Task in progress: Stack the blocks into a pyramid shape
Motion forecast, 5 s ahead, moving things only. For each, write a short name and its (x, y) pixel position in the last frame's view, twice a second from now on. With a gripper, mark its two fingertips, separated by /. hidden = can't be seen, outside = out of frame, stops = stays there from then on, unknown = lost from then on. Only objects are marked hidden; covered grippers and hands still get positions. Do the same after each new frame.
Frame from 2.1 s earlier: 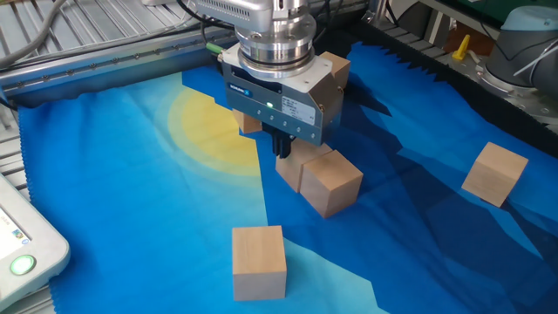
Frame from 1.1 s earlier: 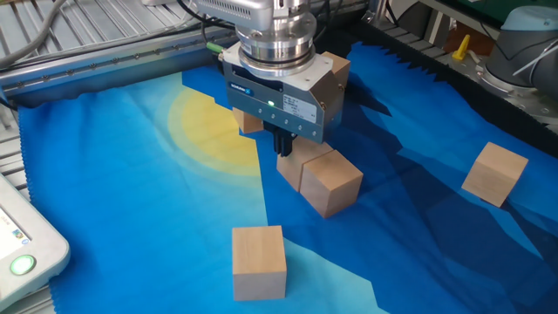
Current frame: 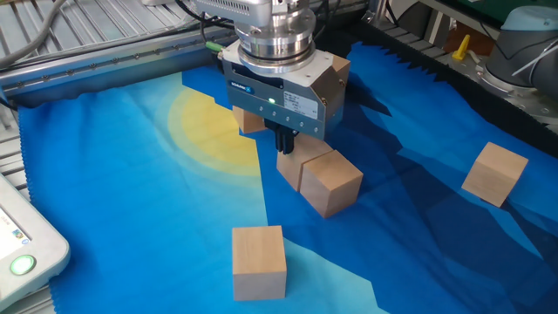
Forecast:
gripper: (288, 148)/(284, 147) (271, 138)/(267, 136) (242, 131)/(238, 128) (242, 140)/(238, 137) (271, 153)/(268, 150) (235, 114)/(232, 112) (190, 63)/(187, 61) (176, 52)/(173, 49) (169, 58)/(167, 55) (154, 74)/(152, 72) (190, 84)/(188, 82)

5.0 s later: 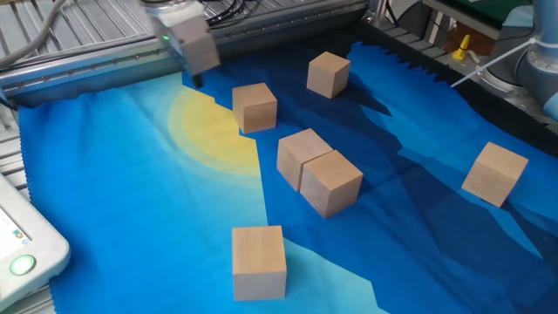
wooden cube: (255, 107) (255, 107) (255, 107) (255, 108) (256, 110) (260, 114) (263, 119) (267, 126) stops
gripper: (194, 85)/(192, 83) (223, 82)/(222, 80) (233, 89)/(232, 87) (242, 94)/(240, 92) (248, 92)/(247, 90) (253, 94)/(252, 92) (256, 97)/(254, 95) (256, 101)/(255, 100) (261, 105)/(259, 103) (258, 107)/(257, 105) (253, 114)/(251, 112)

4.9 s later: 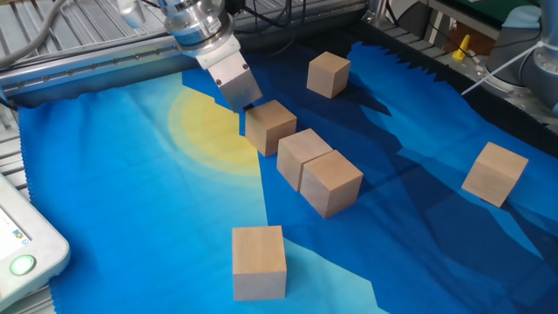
wooden cube: (270, 127) (271, 128) (272, 129) (273, 130) (273, 130) (273, 130) (278, 132) (279, 133) stops
gripper: (254, 109)/(253, 107) (254, 118)/(252, 116) (257, 122)/(256, 120) (261, 122)/(260, 120) (259, 110)/(258, 108) (267, 104)/(266, 102) (273, 107)/(272, 105) (275, 110)/(274, 109) (275, 111)/(273, 109) (262, 116)/(260, 114) (263, 120)/(261, 118)

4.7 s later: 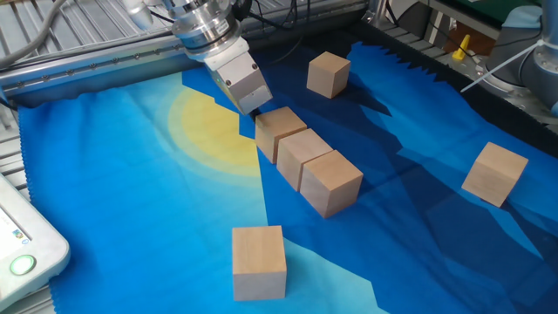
gripper: (261, 119)/(260, 117) (264, 121)/(263, 120) (266, 120)/(264, 119) (268, 118)/(267, 116) (277, 113)/(275, 111) (283, 113)/(282, 111) (285, 113)/(284, 112) (282, 115)/(280, 113) (269, 113)/(267, 111) (257, 109)/(255, 107) (249, 109)/(248, 107)

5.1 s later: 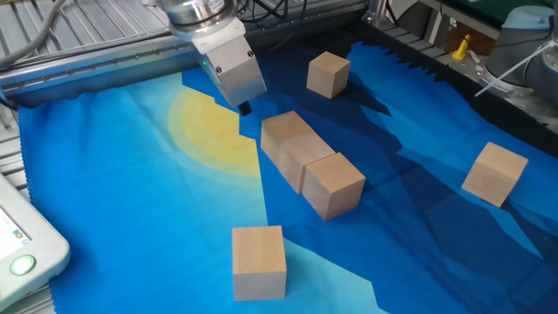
gripper: (249, 109)/(247, 107) (240, 124)/(238, 122) (258, 148)/(256, 146) (262, 167)/(261, 165) (276, 171)/(274, 168) (293, 169)/(291, 167) (298, 169)/(296, 167) (299, 168)/(296, 166) (295, 168)/(293, 166) (279, 155)/(277, 153) (264, 129)/(262, 127)

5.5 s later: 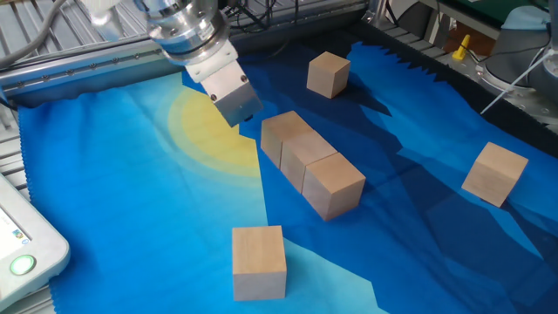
gripper: (252, 113)/(250, 110) (241, 112)/(239, 110) (202, 118)/(200, 115) (169, 113)/(167, 110) (148, 101)/(146, 98) (135, 95)/(134, 92) (143, 95)/(141, 92) (144, 98)/(142, 95) (142, 108)/(140, 105) (143, 114)/(142, 111) (189, 92)/(187, 90)

